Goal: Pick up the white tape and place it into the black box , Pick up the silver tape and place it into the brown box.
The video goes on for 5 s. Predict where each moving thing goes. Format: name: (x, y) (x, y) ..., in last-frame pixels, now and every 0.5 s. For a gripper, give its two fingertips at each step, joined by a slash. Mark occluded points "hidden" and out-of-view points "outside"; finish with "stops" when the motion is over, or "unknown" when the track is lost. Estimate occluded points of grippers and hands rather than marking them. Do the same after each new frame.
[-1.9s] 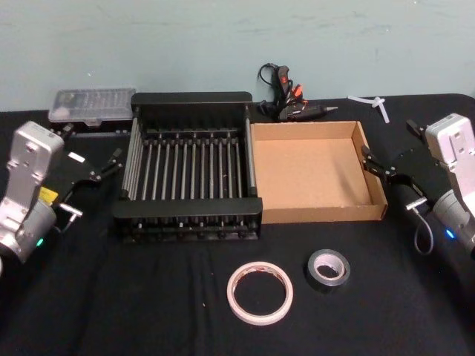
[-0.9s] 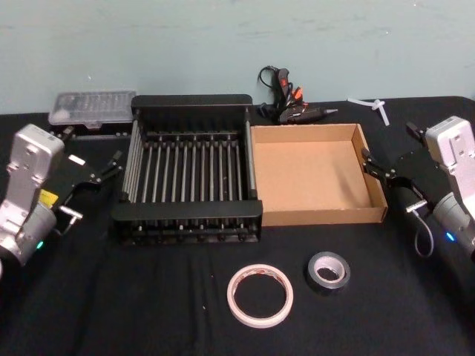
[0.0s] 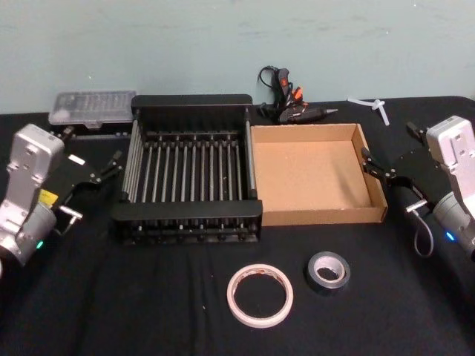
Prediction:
robot's right gripper: (365, 143)/(407, 121) (361, 145)/(403, 122) (349, 161)/(391, 137) (338, 204)/(377, 179) (333, 235)/(369, 209) (326, 254)/(361, 226) (326, 257)/(360, 230) (326, 253)/(361, 228) (323, 254)/(358, 229) (323, 255)/(358, 230) (328, 251)/(352, 233)

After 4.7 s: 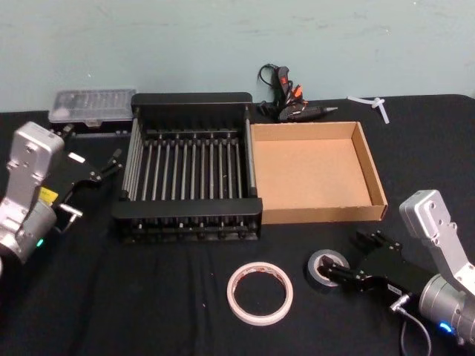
silver tape roll: (328, 271) (329, 268) (333, 267) (332, 262) (330, 236) (328, 193) (325, 159) (320, 156) (314, 153) (310, 158) (310, 162)
robot's right gripper: (324, 254)/(357, 231) (331, 249)/(349, 236) (339, 245)/(345, 241) (339, 240)/(344, 236) (337, 210)/(343, 206) (338, 169)/(344, 165) (336, 136)/(342, 132) (330, 124)/(336, 121) (321, 132)/(327, 130) (316, 141)/(322, 139) (316, 142)/(322, 140)

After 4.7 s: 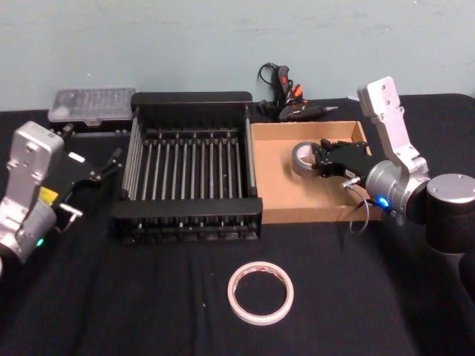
silver tape roll: (309, 160) (311, 163) (314, 165) stops
robot's right gripper: (316, 143)/(322, 140) (314, 143)/(323, 139) (305, 145)/(330, 135) (300, 147)/(336, 133) (301, 141)/(338, 127) (302, 144)/(338, 124) (295, 190)/(328, 163) (283, 241)/(312, 208) (268, 269)/(295, 233) (261, 277)/(287, 242) (259, 282)/(284, 247)

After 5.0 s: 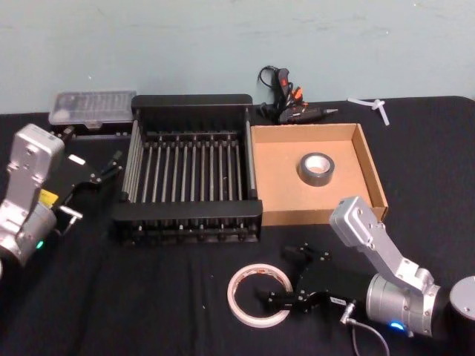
white tape roll: (260, 294) (260, 294) (260, 294) (260, 294) (260, 294) (260, 294) (262, 296) (263, 297) (264, 284) (265, 268) (263, 246)
robot's right gripper: (259, 282)/(284, 247) (258, 285)/(284, 250) (257, 284)/(283, 248) (256, 282)/(282, 246) (257, 284)/(283, 248) (257, 282)/(282, 248) (262, 275)/(277, 255) (270, 268)/(273, 263) (270, 267)/(273, 263) (270, 252)/(273, 248) (274, 212)/(277, 207)

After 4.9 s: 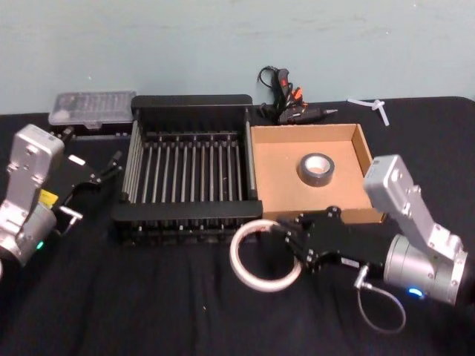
white tape roll: (266, 255) (253, 210) (239, 165) (217, 144) (205, 158) (207, 173) (209, 181) stops
robot's right gripper: (273, 221)/(276, 216) (272, 172)/(275, 168) (256, 133)/(260, 129) (232, 118)/(236, 115) (217, 136)/(221, 133) (217, 138)/(221, 135) (208, 142)/(226, 129) (201, 148)/(233, 123) (202, 140)/(235, 115) (231, 112)/(267, 88) (297, 113)/(335, 92)

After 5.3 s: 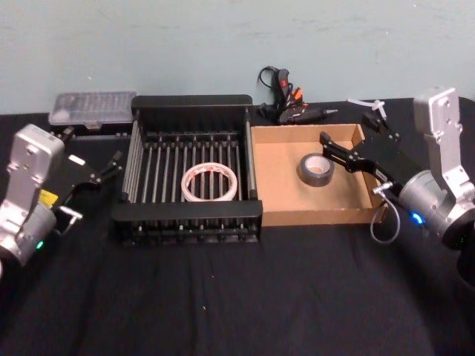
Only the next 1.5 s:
robot's right gripper: (324, 127)/(364, 111) (333, 143)/(374, 130) stops

